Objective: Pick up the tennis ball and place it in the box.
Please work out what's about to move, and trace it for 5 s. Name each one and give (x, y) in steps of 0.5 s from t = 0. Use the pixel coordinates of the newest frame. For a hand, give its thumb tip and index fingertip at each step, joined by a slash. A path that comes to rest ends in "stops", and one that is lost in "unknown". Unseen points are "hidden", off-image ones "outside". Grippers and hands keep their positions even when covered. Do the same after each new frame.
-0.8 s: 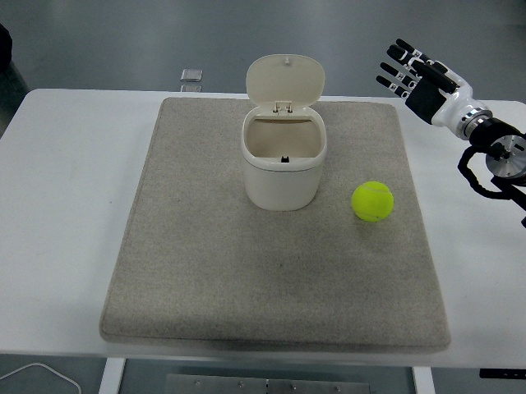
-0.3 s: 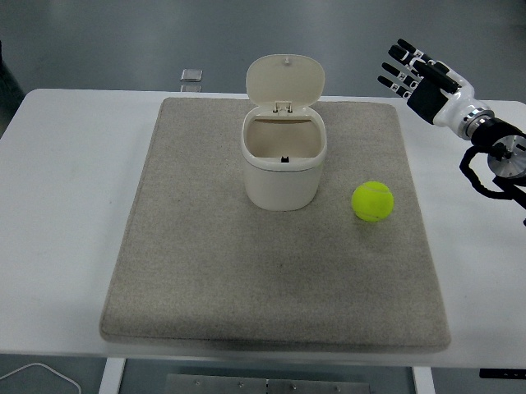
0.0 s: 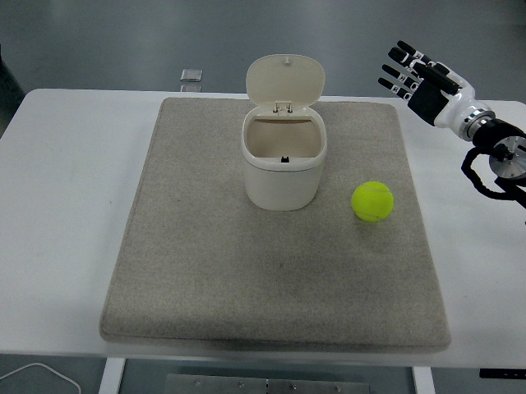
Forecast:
yellow tennis ball: (372, 201) (372, 201) (372, 201) (372, 201) (372, 201) (372, 201) (372, 201) (372, 201) (371, 200) (372, 199) (381, 181)
black and white robot hand: (391, 51)/(399, 42) (408, 60)/(404, 39) (384, 71)/(393, 46) (384, 91)/(391, 52) (400, 125)/(398, 74) (401, 170)/(384, 117) (400, 212)/(371, 157) (388, 220)/(361, 166) (379, 221)/(354, 176) (376, 221)/(353, 183) (383, 203)/(360, 166)

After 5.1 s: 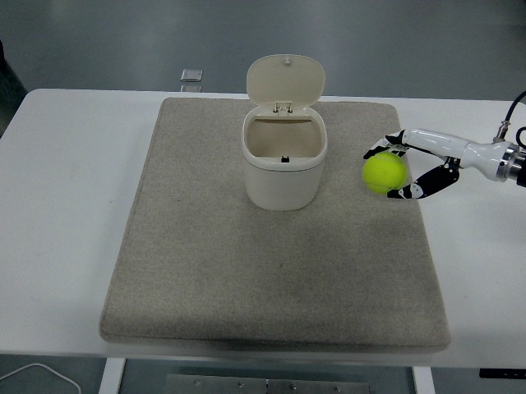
yellow tennis ball: (385, 173) (373, 144) (338, 119) (311, 121) (298, 121) (295, 120) (289, 148) (288, 158) stops
black and white robot hand: (387, 195)/(363, 158) (377, 169)/(350, 128) (341, 145)/(315, 100) (313, 145)/(288, 101) (300, 144)/(276, 101) (299, 141)/(273, 97) (302, 145)/(274, 98) (341, 142)/(313, 95) (376, 121)/(365, 83) (390, 74)/(398, 50) (397, 63)/(407, 53)

